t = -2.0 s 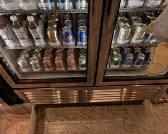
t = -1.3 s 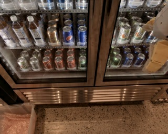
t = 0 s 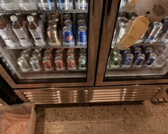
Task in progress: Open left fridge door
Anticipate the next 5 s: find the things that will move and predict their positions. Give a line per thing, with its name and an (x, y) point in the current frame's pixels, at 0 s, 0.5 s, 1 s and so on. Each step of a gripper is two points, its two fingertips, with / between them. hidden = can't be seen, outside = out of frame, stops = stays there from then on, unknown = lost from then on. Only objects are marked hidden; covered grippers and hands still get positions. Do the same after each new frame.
robot gripper with yellow fingers: (120, 47)/(123, 9) (106, 34)/(116, 5) (102, 27)/(114, 2) (96, 27)/(108, 3) (86, 27)/(96, 5) (81, 29)/(94, 7) (77, 29)/(93, 8) (77, 28)/(93, 8) (79, 24)/(92, 9) (81, 21)/(92, 9) (84, 18)/(92, 10)

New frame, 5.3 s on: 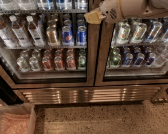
robot gripper with yellow fingers: (86, 17)/(92, 10) (89, 15)/(94, 9) (90, 14)/(95, 9) (91, 13)/(96, 8) (91, 13)/(96, 8) (91, 12)/(96, 8) (91, 12)/(96, 8) (91, 12)/(96, 8) (91, 12)/(96, 7) (92, 11)/(96, 7) (90, 12)/(96, 7)

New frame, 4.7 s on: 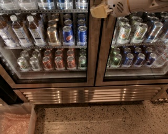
robot gripper with yellow fingers: (92, 11)/(96, 7) (88, 15)/(95, 7) (83, 23)/(94, 7) (83, 22)/(93, 7) (83, 20)/(93, 8) (83, 22)/(93, 7) (83, 22)/(93, 7) (84, 19)/(93, 8) (84, 19)/(93, 8) stops

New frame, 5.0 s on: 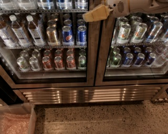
robot gripper with yellow fingers: (84, 18)/(93, 7) (87, 15)/(94, 7) (87, 15)/(94, 7) (86, 17)/(93, 7) (86, 20)/(92, 7) (86, 22)/(92, 7) (86, 22)/(92, 6) (85, 22)/(92, 6) (84, 21)/(93, 5) (83, 21)/(93, 5) (81, 22)/(92, 5)

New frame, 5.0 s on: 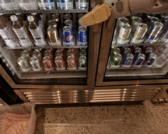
steel-framed glass fridge door: (50, 44) (49, 44) (49, 43) (49, 44) (49, 44) (50, 45) (50, 45) (50, 45) (50, 47) (49, 50) (48, 52)
robot gripper with yellow fingers: (81, 22)/(92, 5) (80, 22)/(92, 5) (80, 20)/(92, 4) (83, 15)/(92, 4) (87, 11)/(93, 4) (89, 10)/(95, 4) (91, 9)/(97, 3) (93, 13)/(103, 2) (103, 13)/(115, 1) (108, 16)/(122, 2) (106, 29)/(122, 8)

